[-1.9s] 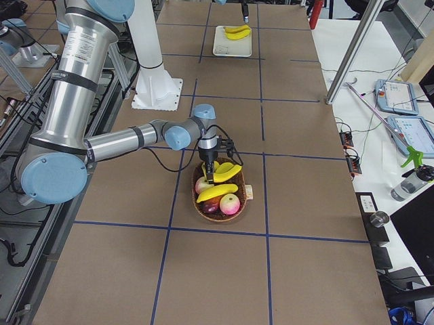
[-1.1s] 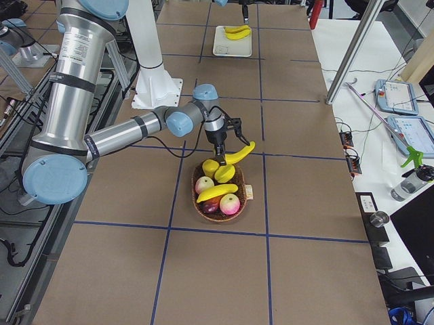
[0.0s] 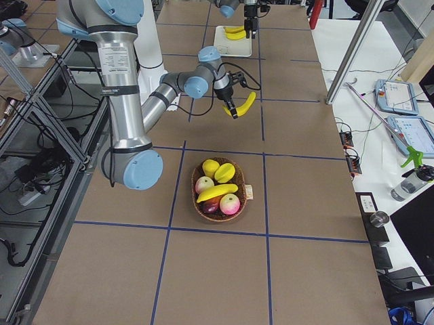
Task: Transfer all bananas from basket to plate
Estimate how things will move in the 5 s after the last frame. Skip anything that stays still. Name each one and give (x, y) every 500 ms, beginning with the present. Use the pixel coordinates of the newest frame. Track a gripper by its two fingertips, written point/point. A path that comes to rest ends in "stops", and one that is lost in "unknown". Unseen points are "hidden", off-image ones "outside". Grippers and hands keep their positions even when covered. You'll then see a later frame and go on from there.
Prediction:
curved yellow banana: (243, 108) (241, 95) (239, 83) (239, 78) (239, 76) (239, 76) (239, 76) (238, 76) (238, 75) (240, 74) (242, 73)
robot's left gripper: (248, 40)/(253, 41) (249, 49)/(257, 52) (246, 55)/(257, 58) (242, 62)/(254, 66) (242, 66)/(254, 70) (241, 68)/(253, 73) (242, 71)/(252, 74) (242, 72)/(251, 75) stops
robot's right gripper: (233, 111)/(236, 116) (230, 92)/(231, 96) (231, 87)/(232, 90) (230, 83)/(231, 86) (230, 81)/(231, 84) (230, 81)/(231, 84) (230, 81)/(231, 84) (230, 81)/(231, 84) (230, 81)/(231, 84) (230, 78)/(231, 84) (229, 73)/(230, 81)

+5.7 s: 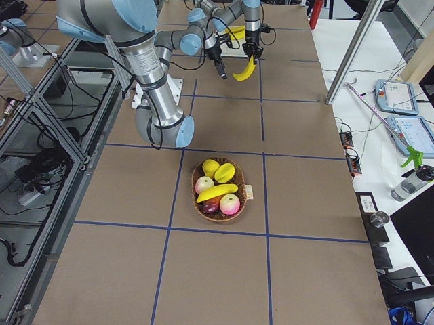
curved yellow banana: (246, 71) (243, 55) (240, 39) (237, 32) (236, 33) (234, 34) (236, 36) (238, 37) stops
robot's left gripper: (251, 65)/(255, 66) (250, 43)/(253, 45) (242, 27)/(244, 29) (237, 25)/(238, 28) (235, 29)/(238, 31) (233, 32)/(235, 35) (234, 35)/(236, 37) (239, 35)/(240, 37) (247, 31)/(250, 34) (251, 24)/(256, 29) (251, 28)/(255, 33)
robot's right gripper: (224, 69)/(226, 78) (226, 78)/(229, 88) (232, 90)/(237, 101) (233, 96)/(239, 106) (233, 96)/(239, 107) (233, 96)/(239, 107) (233, 95)/(238, 106) (233, 95)/(238, 106) (233, 95)/(238, 106) (231, 99)/(236, 110) (222, 112)/(228, 124)

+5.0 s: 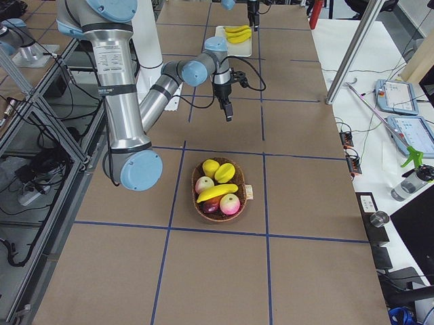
long yellow banana: (217, 192) (217, 192) (217, 192) (217, 192) (217, 192) (218, 192) (222, 185) (228, 170) (234, 144) (241, 118) (241, 97)
robot's left gripper: (251, 28)/(255, 33) (250, 30)/(253, 34) (250, 30)/(253, 34) (249, 29)/(253, 34) (249, 29)/(253, 34) (249, 30)/(252, 34) (249, 30)/(252, 35) (248, 31)/(251, 36) (248, 34)/(251, 38) (248, 40)/(253, 42) (246, 45)/(252, 46)
robot's right gripper: (222, 113)/(228, 124) (215, 139)/(224, 153) (212, 168)/(221, 184) (210, 182)/(218, 197) (210, 187)/(217, 200) (213, 189)/(216, 196) (215, 186)/(218, 193) (222, 171)/(225, 178) (234, 142)/(237, 149) (235, 107)/(236, 115) (229, 79)/(230, 86)

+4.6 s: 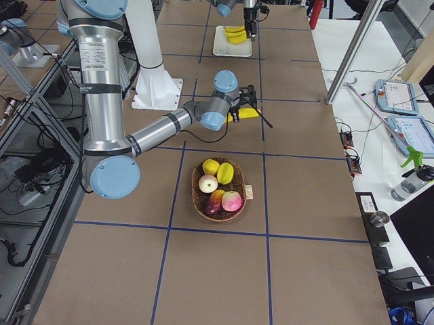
long yellow banana: (242, 114) (240, 94) (239, 74) (238, 63) (237, 61) (236, 60) (236, 60) (239, 58) (243, 53) (240, 47) (237, 42)
robot's left gripper: (248, 41)/(253, 43) (246, 46)/(252, 47) (244, 51)/(251, 51) (241, 58)/(248, 58) (240, 61)/(247, 61) (241, 62)/(246, 62) (242, 63)/(245, 63) (243, 62)/(246, 62) (250, 53)/(253, 54) (251, 43)/(255, 44) (244, 38)/(247, 40)
robot's right gripper: (234, 101)/(236, 108) (228, 75)/(230, 82) (229, 63)/(230, 70) (230, 60)/(231, 66) (230, 58)/(230, 65) (229, 57)/(230, 64) (229, 57)/(230, 65) (228, 53)/(229, 69) (231, 65)/(230, 81) (230, 83)/(230, 96) (229, 98)/(231, 111)

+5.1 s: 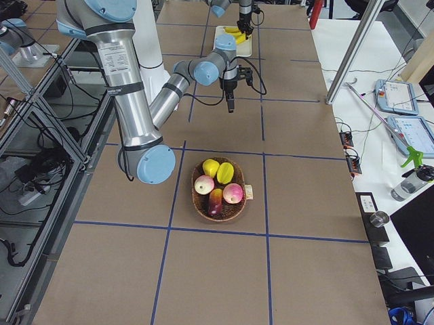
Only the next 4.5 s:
robot's left gripper: (243, 38)/(247, 40) (246, 40)/(249, 42) (249, 29)/(256, 34) (250, 15)/(253, 20) (248, 5)/(246, 10) outside/(240, 1) outside stops
robot's right gripper: (229, 99)/(231, 112) (229, 99)/(231, 112) (230, 100)/(232, 114) (231, 118)/(236, 132) (227, 146)/(236, 163) (224, 177)/(234, 196) (216, 201)/(222, 224) (215, 202)/(218, 225) stops

